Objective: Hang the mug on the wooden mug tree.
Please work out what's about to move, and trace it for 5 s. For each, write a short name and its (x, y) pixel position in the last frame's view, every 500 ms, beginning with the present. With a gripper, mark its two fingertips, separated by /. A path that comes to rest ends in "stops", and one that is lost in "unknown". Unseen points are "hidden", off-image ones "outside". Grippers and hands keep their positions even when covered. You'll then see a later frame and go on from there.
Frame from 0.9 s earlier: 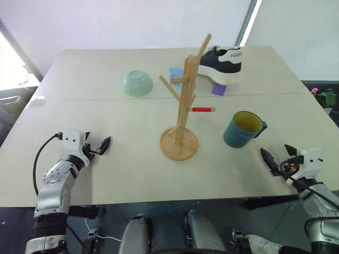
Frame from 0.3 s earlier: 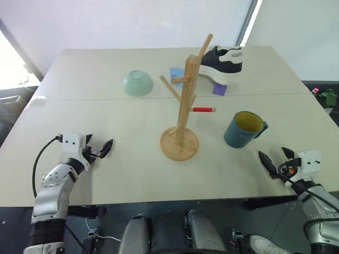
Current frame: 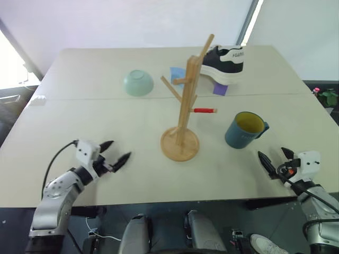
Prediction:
teal mug with yellow interior: (244, 130) (244, 130) (244, 130) (241, 129) (240, 130) (223, 151) (221, 137) (212, 133) (206, 130) (201, 131) (197, 133)
left gripper: (114, 141)/(131, 152) (142, 149)/(154, 170) (154, 152)/(164, 176) (155, 151)/(164, 176) (154, 151)/(164, 176) (153, 149)/(163, 175) (151, 138)/(159, 163) (148, 134)/(157, 159) (149, 127)/(158, 154) (147, 122)/(156, 146) (141, 116)/(153, 136)
right gripper: (258, 151)/(281, 147) (257, 140)/(280, 135) (254, 134)/(276, 128) (250, 132)/(268, 125) (253, 129)/(258, 124) (236, 139)/(238, 135) (234, 119)/(237, 114) (223, 110)/(225, 105) (214, 107)/(216, 102) (217, 105)/(222, 96) (227, 102)/(238, 86)

